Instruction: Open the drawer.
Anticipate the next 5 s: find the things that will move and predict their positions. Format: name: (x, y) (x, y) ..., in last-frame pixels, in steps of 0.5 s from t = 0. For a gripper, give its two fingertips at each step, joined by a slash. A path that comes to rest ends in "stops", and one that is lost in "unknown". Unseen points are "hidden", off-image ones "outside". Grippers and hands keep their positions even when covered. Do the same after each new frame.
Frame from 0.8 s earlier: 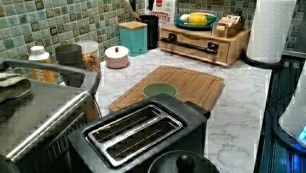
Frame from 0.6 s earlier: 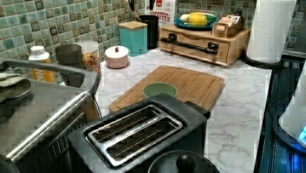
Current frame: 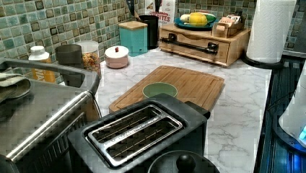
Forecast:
black robot gripper: (133, 15)/(157, 11) (147, 17)/(165, 14) (163, 22)/(176, 17) (173, 30)/(186, 22) (173, 34)/(185, 25) (173, 38)/(184, 29) (174, 44)/(184, 36) (175, 51)/(185, 42) (176, 58)/(188, 48) (177, 63)/(189, 53) (172, 65)/(185, 55)

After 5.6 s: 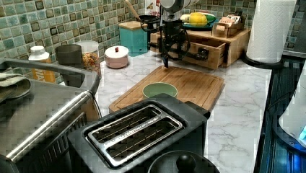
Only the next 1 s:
wooden drawer with black handle: (193, 46) (184, 51) (181, 53)
black robot gripper: (167, 68)/(180, 58) (155, 75)/(169, 64) (149, 77)/(164, 66)

